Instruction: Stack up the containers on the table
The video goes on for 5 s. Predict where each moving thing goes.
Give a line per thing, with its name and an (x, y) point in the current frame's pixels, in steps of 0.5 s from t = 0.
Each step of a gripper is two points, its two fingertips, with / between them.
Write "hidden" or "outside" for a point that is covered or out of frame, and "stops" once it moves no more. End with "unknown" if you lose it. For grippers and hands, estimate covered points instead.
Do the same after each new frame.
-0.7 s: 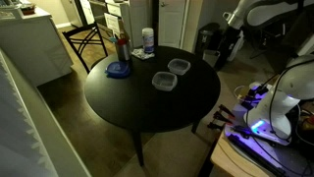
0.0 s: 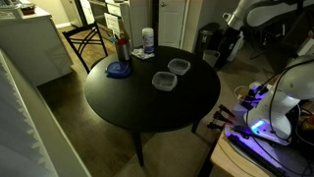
gripper: (219, 49)/(216, 56) (215, 46)/(211, 53) (204, 51)/(200, 57) (195, 57)/(191, 62) (190, 58)/(186, 64) (190, 59)/(186, 64) (186, 59)/(182, 64) (181, 61)/(177, 67) (179, 62)/(175, 68) (179, 63)/(175, 69) (177, 65)/(173, 70)

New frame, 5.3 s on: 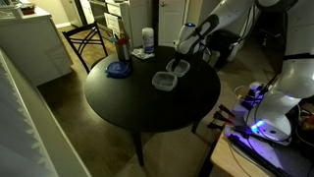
clear plastic container: (178, 67) (177, 68) (177, 68) (177, 68) (177, 67) (178, 66) (174, 64) (169, 62) (168, 66) (167, 70) (167, 75)
gripper: (177, 65)/(173, 71) (177, 65)/(173, 70) (175, 63)/(171, 68) (175, 65)/(171, 71) (175, 68)/(172, 72) (174, 70)/(173, 71) (173, 68)/(173, 69) (167, 63)/(167, 63) (160, 68)/(160, 69) (159, 74)/(159, 75) (162, 79)/(162, 80)

